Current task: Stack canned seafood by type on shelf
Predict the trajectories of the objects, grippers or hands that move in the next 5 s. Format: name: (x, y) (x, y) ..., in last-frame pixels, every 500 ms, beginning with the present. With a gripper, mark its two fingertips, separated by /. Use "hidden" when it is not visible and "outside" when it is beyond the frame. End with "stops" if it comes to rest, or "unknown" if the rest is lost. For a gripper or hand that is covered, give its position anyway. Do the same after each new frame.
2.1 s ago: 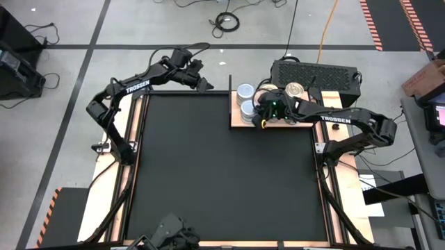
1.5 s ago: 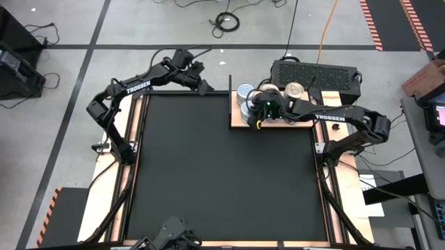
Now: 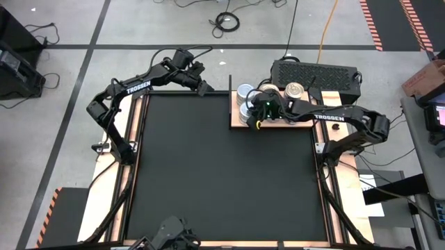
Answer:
left gripper: (211, 92)/(214, 90) (211, 92)/(214, 90) (211, 92)/(214, 90) (211, 92)/(214, 90) (213, 91)/(216, 88) (212, 98)/(213, 93) (200, 115)/(200, 109) (182, 124)/(181, 117) (175, 123)/(173, 117) (175, 125)/(174, 119) (176, 126)/(174, 121)
right gripper: (245, 119)/(248, 104) (247, 122)/(249, 105) (246, 122)/(248, 105) (245, 122)/(248, 105) (245, 118)/(247, 107) (247, 121)/(248, 116) (255, 133)/(255, 128) (265, 137)/(266, 132) (272, 135)/(273, 131) stops

